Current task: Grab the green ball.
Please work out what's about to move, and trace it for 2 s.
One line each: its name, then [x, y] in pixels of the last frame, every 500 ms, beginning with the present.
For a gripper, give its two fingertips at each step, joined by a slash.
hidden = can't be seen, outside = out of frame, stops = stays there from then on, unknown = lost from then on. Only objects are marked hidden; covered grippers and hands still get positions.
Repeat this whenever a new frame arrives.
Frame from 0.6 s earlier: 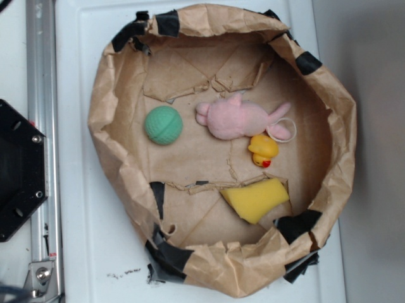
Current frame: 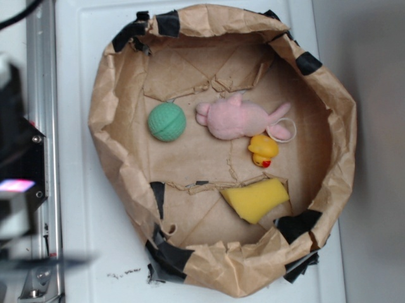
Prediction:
green ball: [166, 122] [165, 120] hidden [162, 103] [161, 100]
robot's right gripper: [28, 81]/[36, 174] [202, 45]/[220, 109] [177, 97]/[182, 154] [168, 57]/[178, 109] [172, 51]/[180, 97]

